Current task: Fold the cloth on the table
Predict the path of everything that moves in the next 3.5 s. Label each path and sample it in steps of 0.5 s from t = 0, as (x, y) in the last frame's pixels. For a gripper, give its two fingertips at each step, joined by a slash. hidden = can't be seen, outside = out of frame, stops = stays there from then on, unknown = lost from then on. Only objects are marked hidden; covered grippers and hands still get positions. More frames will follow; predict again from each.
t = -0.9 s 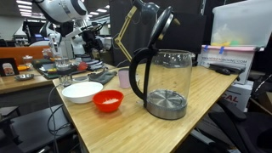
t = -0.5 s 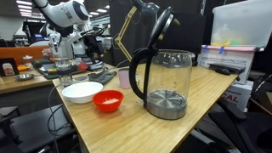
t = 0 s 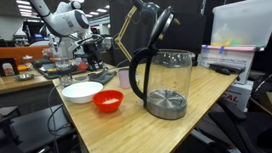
gripper: (101, 69)/(95, 70) (100, 71)/(97, 72) (98, 72)/(98, 72) (97, 74)/(97, 74) (90, 76)/(90, 76) (91, 74)/(91, 74) (92, 68)/(89, 68) (92, 68)/(89, 68)

